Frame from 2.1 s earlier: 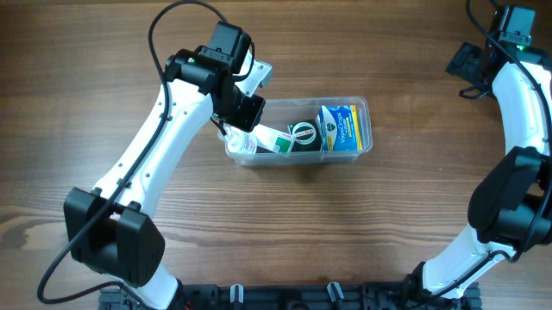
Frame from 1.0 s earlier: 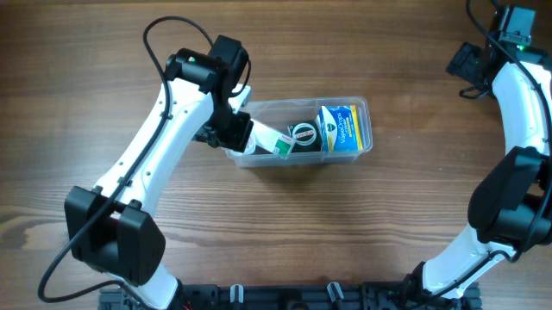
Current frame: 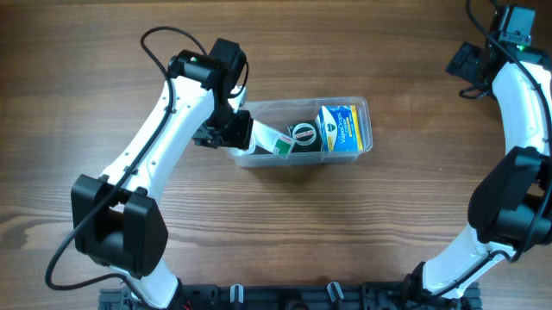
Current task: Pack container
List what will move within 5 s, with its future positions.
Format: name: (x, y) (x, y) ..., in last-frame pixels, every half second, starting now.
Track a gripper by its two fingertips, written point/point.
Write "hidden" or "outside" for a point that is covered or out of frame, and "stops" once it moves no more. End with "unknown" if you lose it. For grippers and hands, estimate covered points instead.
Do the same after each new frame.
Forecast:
robot's left gripper: (220, 146)/(246, 148) (226, 145)/(241, 146) (232, 141)/(242, 142) (230, 146)/(240, 146) (222, 126)/(263, 128) (113, 78)/(159, 59) (111, 91)/(157, 71) (138, 119)/(182, 112) (137, 156)/(181, 153) (145, 166)/(183, 161) (142, 165)/(185, 163)

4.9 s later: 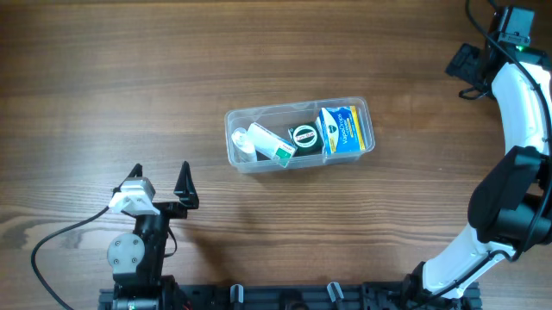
robot's right gripper: (460, 68)/(499, 88) (460, 68)/(499, 88) (467, 26)/(504, 48) outside (445, 128)/(502, 133) (426, 149)/(479, 152) (415, 149)/(465, 152) (414, 149)/(463, 152) (406, 155)/(453, 159) stops

